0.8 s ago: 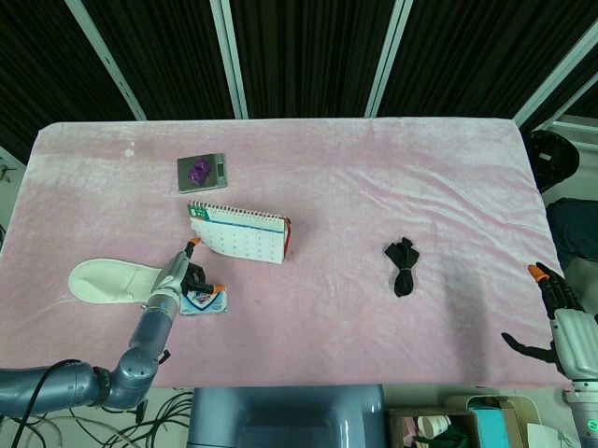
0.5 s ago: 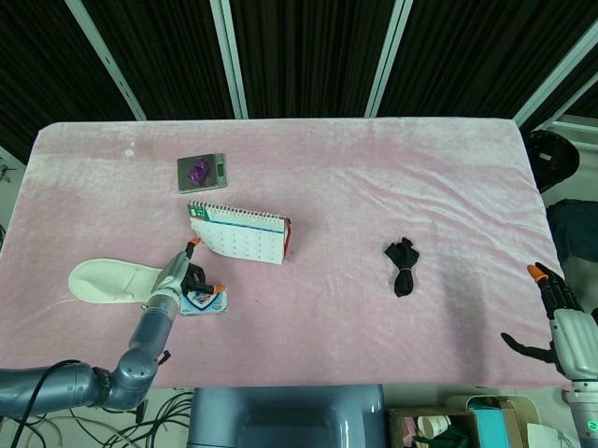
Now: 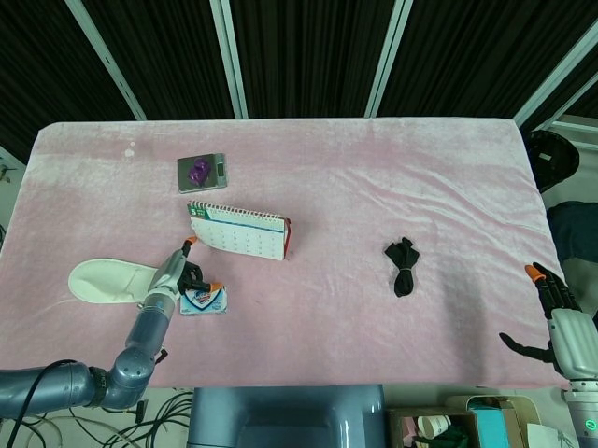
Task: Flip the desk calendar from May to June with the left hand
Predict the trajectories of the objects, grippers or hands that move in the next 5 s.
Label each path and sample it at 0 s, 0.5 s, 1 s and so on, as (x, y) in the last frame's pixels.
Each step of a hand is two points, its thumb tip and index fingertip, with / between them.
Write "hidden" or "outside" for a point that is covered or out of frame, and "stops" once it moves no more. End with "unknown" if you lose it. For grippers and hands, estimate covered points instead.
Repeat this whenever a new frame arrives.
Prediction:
spiral desk calendar: (240, 232) (240, 232) (240, 234) (239, 237) (239, 235) (237, 228) (238, 214) (240, 211) (239, 232) (239, 237) (240, 230)
left robot hand: (221, 286)/(195, 239) (223, 287)/(198, 239) (226, 289)/(201, 240) (233, 292)/(209, 244) (241, 298)/(224, 248) (246, 275)/(248, 213) (244, 252)/(257, 184) (231, 240)/(244, 176) (225, 244)/(235, 182) (225, 238)/(232, 174) (227, 228)/(231, 161)

